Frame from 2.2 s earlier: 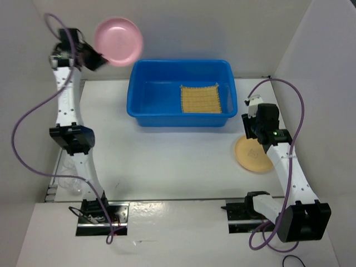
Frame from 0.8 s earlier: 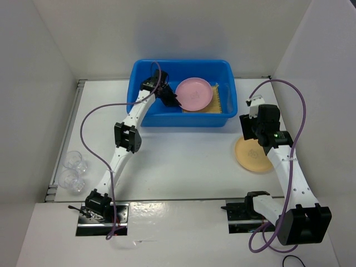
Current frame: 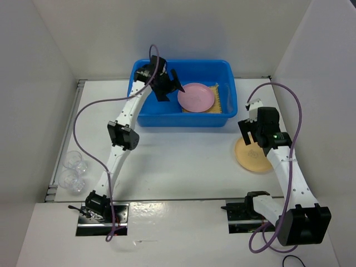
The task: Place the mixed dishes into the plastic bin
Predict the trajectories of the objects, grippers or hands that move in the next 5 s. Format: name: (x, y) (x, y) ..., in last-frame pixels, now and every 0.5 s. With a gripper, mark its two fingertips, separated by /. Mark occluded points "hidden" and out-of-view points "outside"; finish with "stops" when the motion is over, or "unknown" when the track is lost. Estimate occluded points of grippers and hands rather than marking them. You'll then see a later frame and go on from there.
tan plate: (255, 154) (255, 152) (256, 150) (260, 143) (274, 105) (240, 85) (204, 84) (196, 87) (196, 96) stops
robot's left gripper: (171, 100)/(184, 92) (152, 107)/(171, 103) (128, 128)/(146, 119) (123, 128)/(141, 119) (122, 128)/(139, 119) (114, 128)/(131, 118) (95, 136)/(112, 124) (89, 140)/(105, 126) (87, 137)/(104, 123) (64, 149)/(80, 132) (55, 163)/(68, 146)
robot's right gripper: (249, 136)/(268, 130) (243, 163)/(254, 150) (237, 165)/(244, 157) (244, 157)/(244, 157) (262, 126)/(262, 126) (219, 102)/(219, 102) (193, 99)/(193, 99) (185, 101)/(185, 101) (182, 104)/(190, 90) (205, 123)/(217, 109) (220, 147)/(233, 137)

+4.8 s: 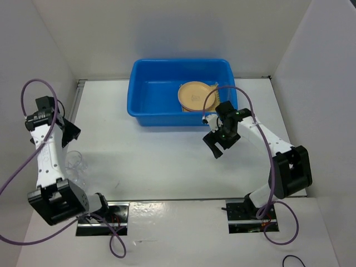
clear plastic cup: (75, 162) (75, 162) (77, 156) (74, 121) (112, 63) (158, 95) (155, 103) stops
robot's left gripper: (59, 156)/(74, 140) (59, 163)/(69, 150) (67, 166)/(71, 161) (65, 137)/(65, 137) (107, 67)/(107, 67) (151, 95)/(151, 95) (148, 108)/(148, 108) (141, 111)/(157, 107) (99, 99)/(119, 90) (77, 166)/(94, 153) (67, 175)/(79, 159)
robot's right gripper: (216, 157)/(228, 146) (226, 148)/(238, 139) (226, 147)/(238, 139) (228, 145)/(240, 137) (241, 145)/(252, 140) (242, 143)/(253, 138) (242, 142)/(253, 137) (242, 142)/(252, 137) (240, 143)/(250, 138) stops

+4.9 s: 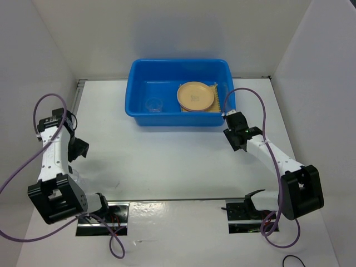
clear plastic cup: (71, 181) hidden hidden (61, 140) (112, 83) (147, 73) (151, 97) (152, 96) (151, 92) (154, 94) (157, 95)
robot's left gripper: (70, 173)/(83, 158) (67, 179)/(77, 162) (77, 177)/(83, 166) (67, 142)/(67, 142) (112, 54)/(112, 54) (153, 70)/(153, 70) (157, 91)/(157, 91) (151, 92)/(159, 90) (145, 85)/(160, 81) (140, 67)/(154, 60) (120, 63)/(140, 56)
robot's right gripper: (239, 145)/(248, 140) (239, 145)/(248, 140) (239, 146)/(249, 141) (240, 145)/(250, 140) (242, 137)/(254, 133) (243, 137)/(255, 133) (241, 140)/(253, 135) (239, 141)/(253, 135) stops

